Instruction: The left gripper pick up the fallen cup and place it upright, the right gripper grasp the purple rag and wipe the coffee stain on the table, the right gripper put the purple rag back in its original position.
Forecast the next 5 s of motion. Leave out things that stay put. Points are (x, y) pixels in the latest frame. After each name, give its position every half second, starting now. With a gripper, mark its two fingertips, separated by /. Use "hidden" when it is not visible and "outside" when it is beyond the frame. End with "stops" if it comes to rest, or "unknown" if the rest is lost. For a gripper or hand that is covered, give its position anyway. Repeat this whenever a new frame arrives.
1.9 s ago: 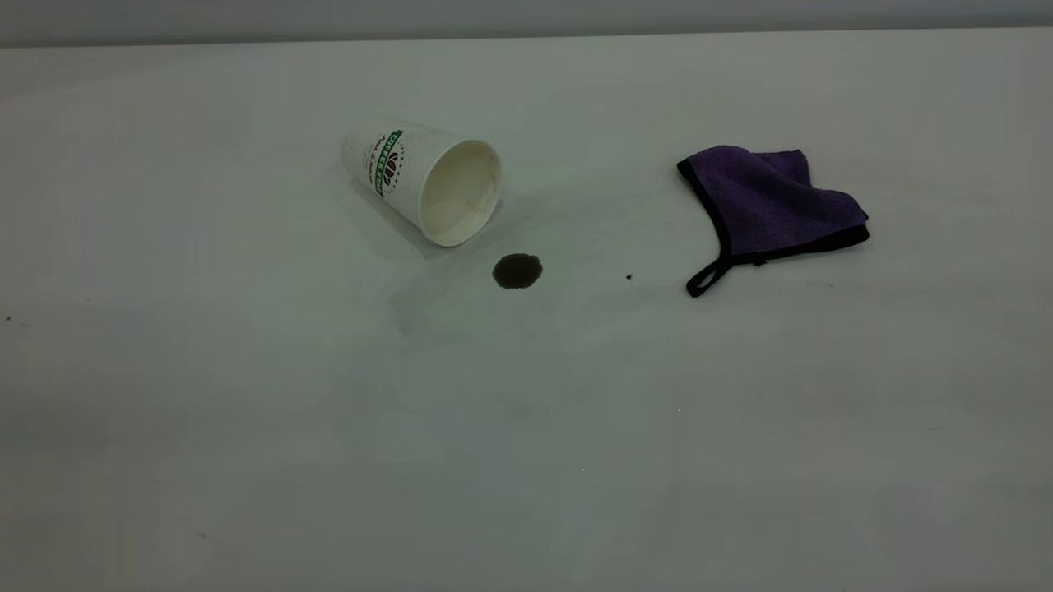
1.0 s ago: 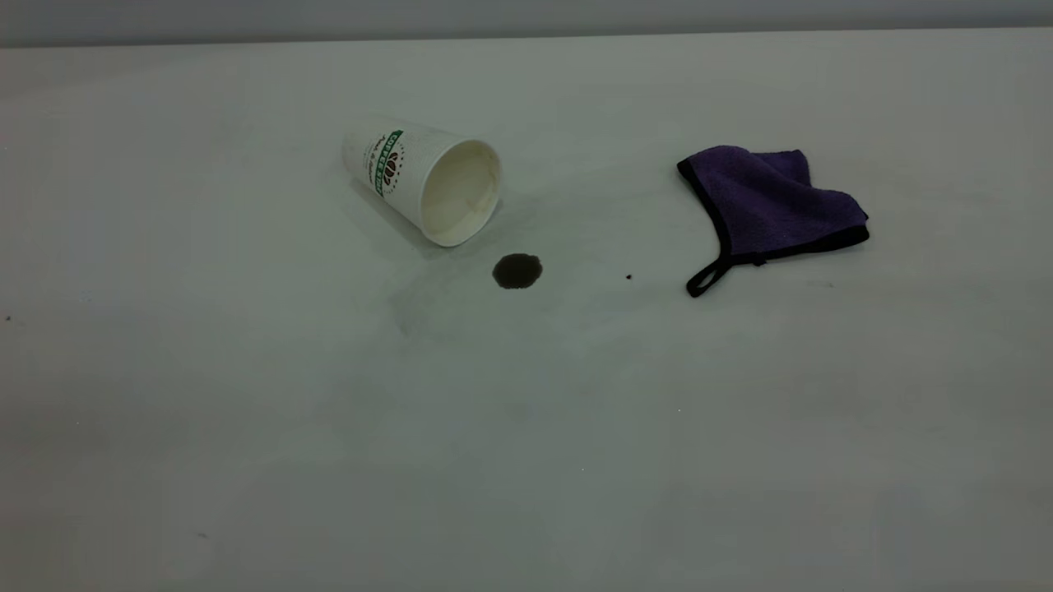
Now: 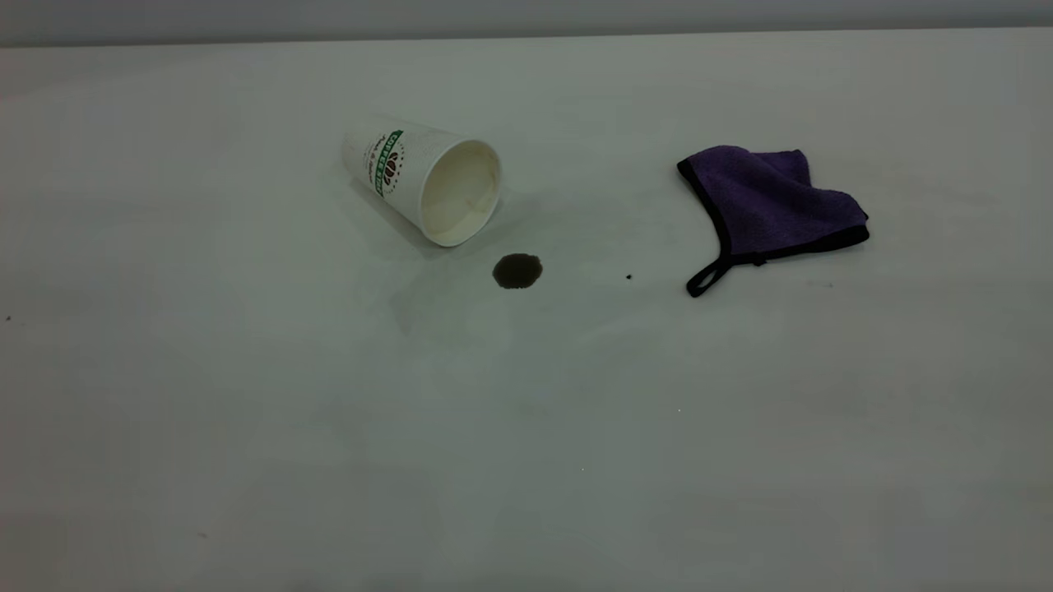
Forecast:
white paper cup: (423, 183) (423, 183) (423, 183) (423, 183) (415, 181) (386, 144) (335, 64) (333, 80) (344, 151) stops
robot's left gripper: outside outside outside/(307, 57) (398, 94)/(453, 168) (443, 99)/(473, 170) (379, 94)/(383, 102) outside (284, 63)/(285, 63) (294, 133)/(303, 133) (229, 28)/(299, 31) outside

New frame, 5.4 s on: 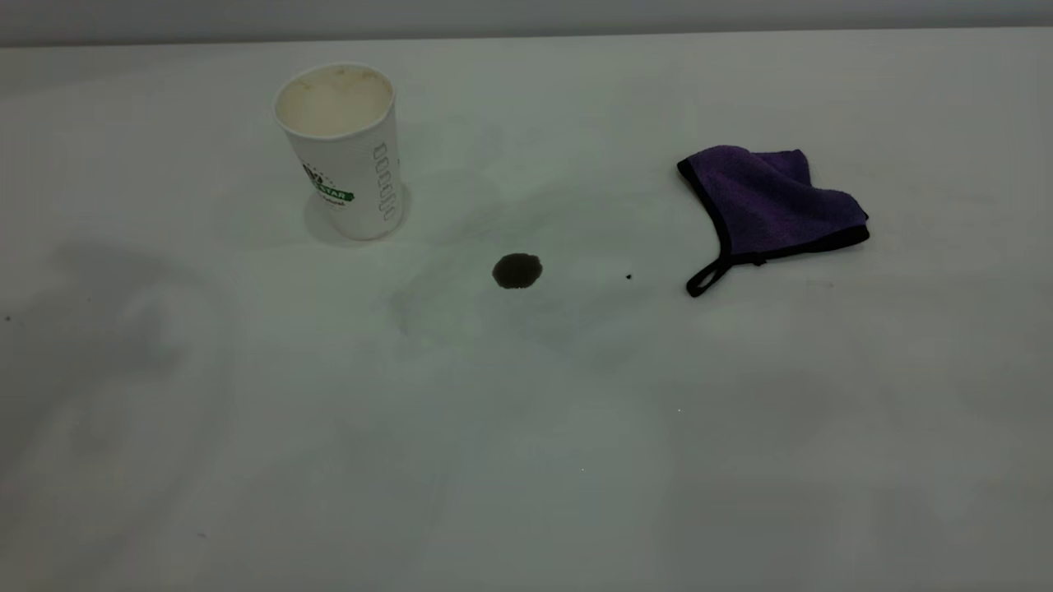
robot's right gripper: outside outside outside outside outside outside outside outside (1017, 44)/outside (803, 180)/(876, 150) (766, 188)/(821, 153)

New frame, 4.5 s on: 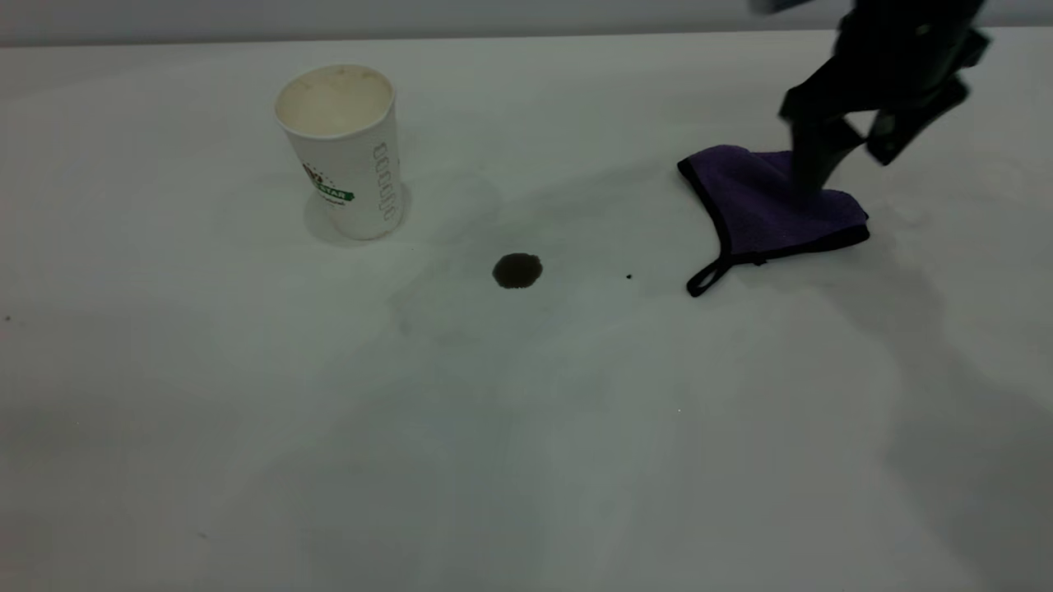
purple rag: (768, 207) (768, 207) (762, 204) (625, 248) (564, 257) (507, 263) (652, 239) (826, 218) (851, 220) stops
robot's right gripper: (806, 177)/(880, 146) (766, 186)/(821, 150) (776, 206)/(792, 197) (651, 238)/(656, 235) (472, 326)/(478, 321) (433, 298)/(439, 294) (656, 220)/(663, 218) (861, 214)/(902, 211) outside outside outside

